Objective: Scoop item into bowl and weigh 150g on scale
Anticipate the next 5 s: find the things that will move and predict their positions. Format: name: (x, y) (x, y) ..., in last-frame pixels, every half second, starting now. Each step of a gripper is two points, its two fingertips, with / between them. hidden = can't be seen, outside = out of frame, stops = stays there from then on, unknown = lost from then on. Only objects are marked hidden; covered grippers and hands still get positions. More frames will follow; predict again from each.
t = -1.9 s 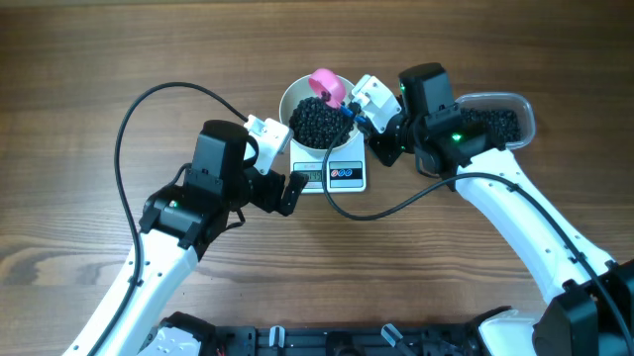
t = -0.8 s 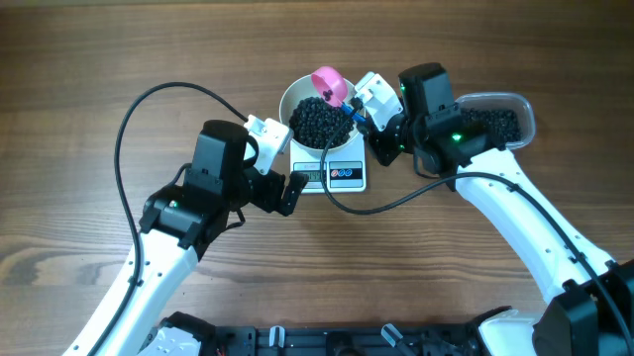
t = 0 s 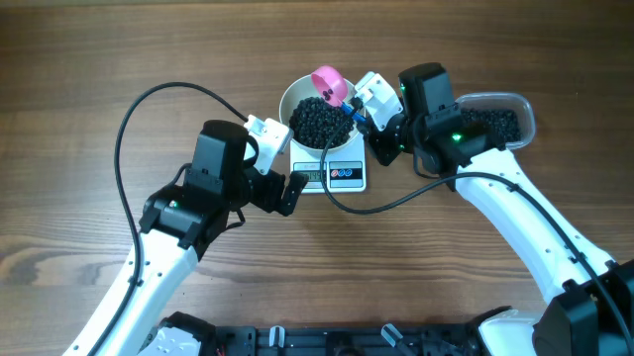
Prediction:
pink scoop with blue handle: (337, 94) (335, 94) (335, 99) (343, 92) (367, 70) (393, 51) (399, 49) (372, 67) (350, 89) (336, 104) (336, 108)
robot's right gripper: (361, 126)/(363, 124) (359, 128)/(361, 126) (361, 130)/(362, 128) (361, 128)/(363, 126) (361, 117)/(363, 116) (425, 84)/(427, 83) (413, 89)/(414, 88) (376, 108)/(378, 107) (358, 126)/(359, 125) (357, 135)/(358, 134) (359, 138)/(361, 137)

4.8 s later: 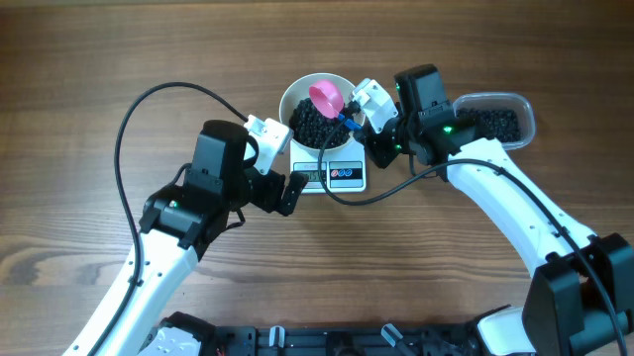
pink scoop with blue handle: (335, 106) (338, 112) (339, 111) (336, 109) (336, 111) (329, 114) (325, 119) (326, 121) (325, 121) (329, 114) (339, 102)
robot's right gripper: (358, 135)/(359, 134) (362, 139)/(364, 138) (363, 138)/(364, 137) (360, 136)/(361, 134) (359, 135)/(360, 134) (351, 141)/(352, 139) (350, 143)/(351, 142) (351, 148)/(353, 147) (347, 147)/(349, 145) (346, 147)/(348, 146) (358, 133)/(359, 132)

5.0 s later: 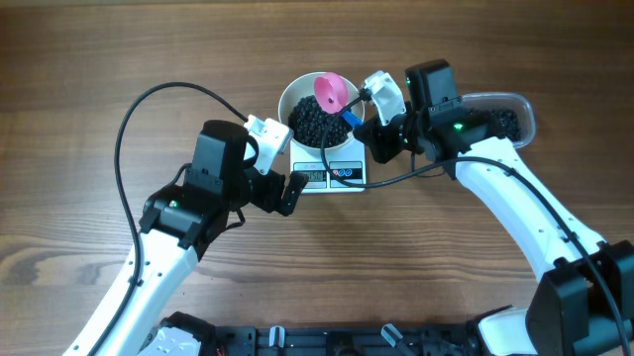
pink scoop with blue handle: (339, 102) (338, 100) (409, 100) (481, 100) (503, 104) (513, 109) (512, 119) (528, 120) (532, 116) (508, 125) (506, 130)
robot's right gripper: (358, 133)/(359, 132) (357, 131)/(358, 130) (416, 108)/(418, 108) (490, 131)/(492, 131) (517, 137)/(519, 137) (522, 143)/(524, 142) (501, 153)/(523, 149) (487, 151)/(537, 149) (486, 141)/(537, 143) (468, 151)/(514, 152) (470, 157)/(516, 160)

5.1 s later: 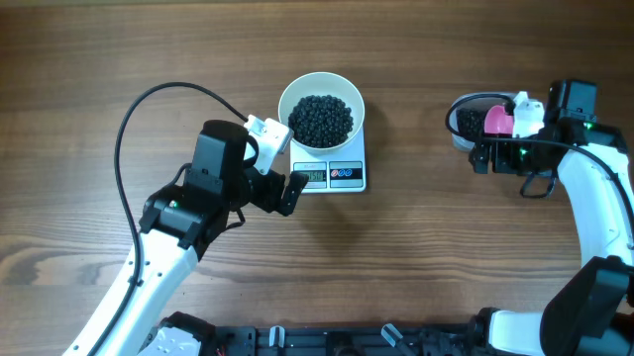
robot's right gripper: (473, 158)/(520, 161) (498, 161)/(550, 168) (511, 149)/(567, 161) (501, 153)/(561, 160) (505, 158)/(568, 164) (502, 160)/(558, 175) (500, 151)/(560, 161) (487, 175)/(545, 179) (480, 177)/(537, 179) (475, 180)/(530, 181) (471, 181)/(528, 180)

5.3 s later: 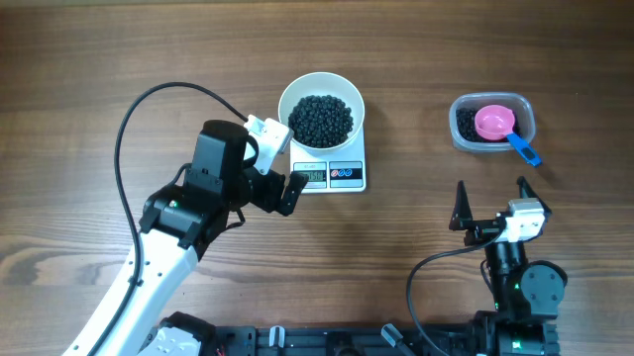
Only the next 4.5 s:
robot's left gripper: (263, 154)/(307, 179) (263, 154)/(307, 179) (263, 154)/(307, 179) (263, 154)/(307, 179) (263, 154)/(307, 179) (263, 154)/(307, 179) (261, 165)/(304, 189) (222, 166)/(274, 191) (170, 178)/(230, 191) (164, 187)/(224, 197)

